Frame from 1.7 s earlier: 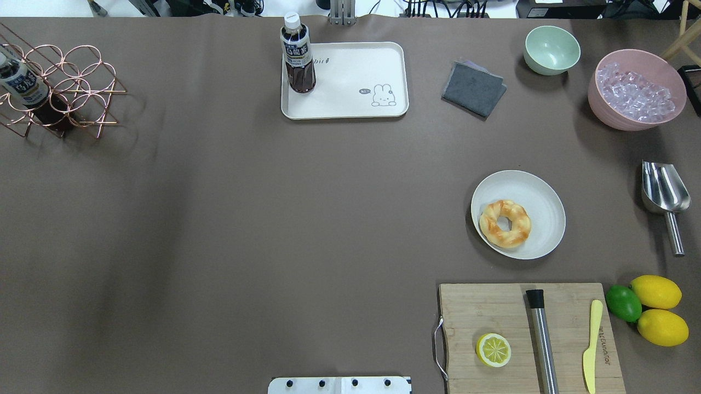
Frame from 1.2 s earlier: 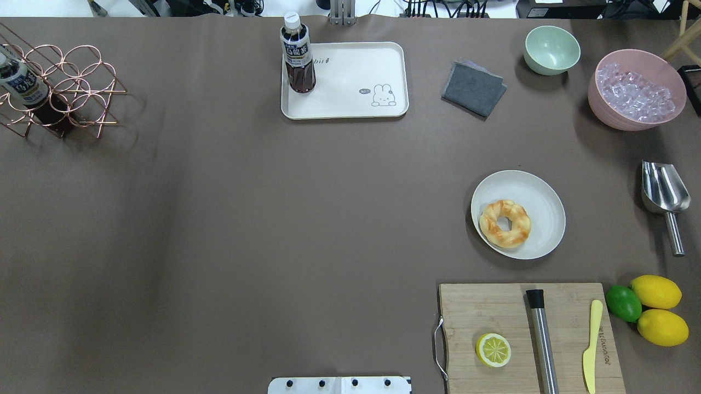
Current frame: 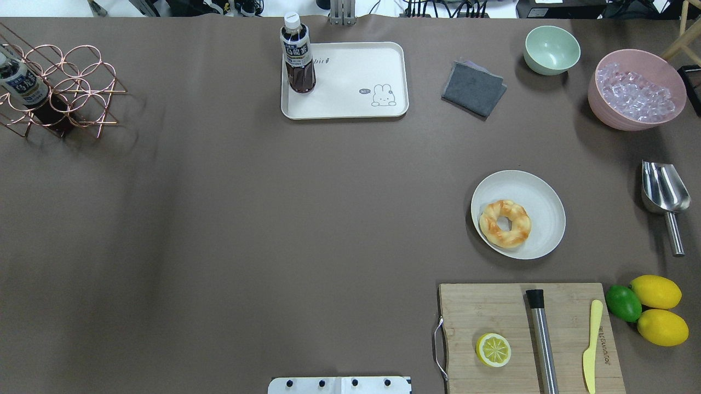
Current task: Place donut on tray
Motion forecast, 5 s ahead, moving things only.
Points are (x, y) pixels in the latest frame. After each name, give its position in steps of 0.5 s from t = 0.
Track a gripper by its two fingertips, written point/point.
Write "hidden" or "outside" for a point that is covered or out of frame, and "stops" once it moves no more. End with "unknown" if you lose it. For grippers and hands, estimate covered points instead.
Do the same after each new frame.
black robot gripper: outside outside outside (670, 150)/(673, 154) (621, 171)/(623, 176) (585, 187)/(587, 193) (561, 194)/(564, 199) (538, 197)/(540, 201) (537, 199)/(539, 203) (539, 202)/(541, 206) (541, 204)/(544, 208)

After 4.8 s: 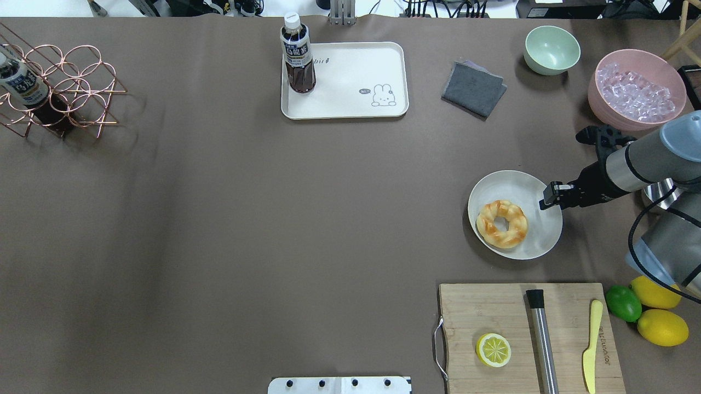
white round plate: (515, 214) (509, 210) (504, 202) (481, 174) (449, 139) (407, 100) (380, 80) (366, 71) (360, 69) stops
golden glazed donut: (502, 223) (492, 204) (486, 197) (463, 168) (433, 133) (394, 94) (368, 76) (355, 67) (350, 64) stops
black robot gripper: (540, 204)/(542, 208) (546, 205)/(548, 209) (545, 198)/(547, 202) (522, 172)/(524, 176) (491, 139)/(493, 143) (449, 102)/(450, 105) (419, 83)/(421, 87) (405, 76)/(406, 79) (395, 72)/(397, 75) (384, 67)/(391, 71) (388, 61)/(395, 64)

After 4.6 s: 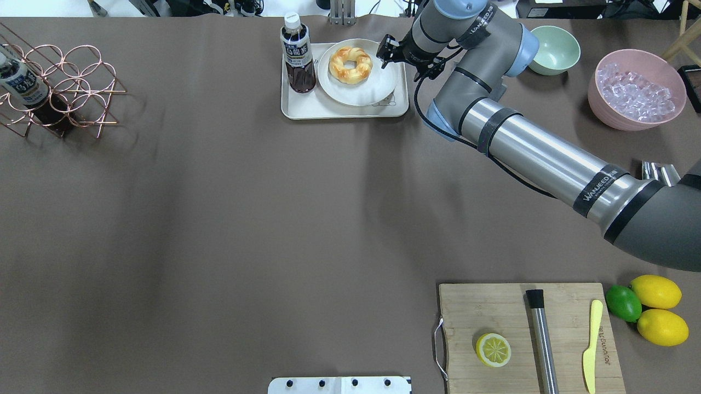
black robot gripper: (382, 66)/(390, 70) (389, 61)/(396, 63) (425, 55)/(430, 55) (484, 73)/(488, 74) (557, 109)/(559, 114) (638, 161)/(641, 166) outside outside outside outside outside

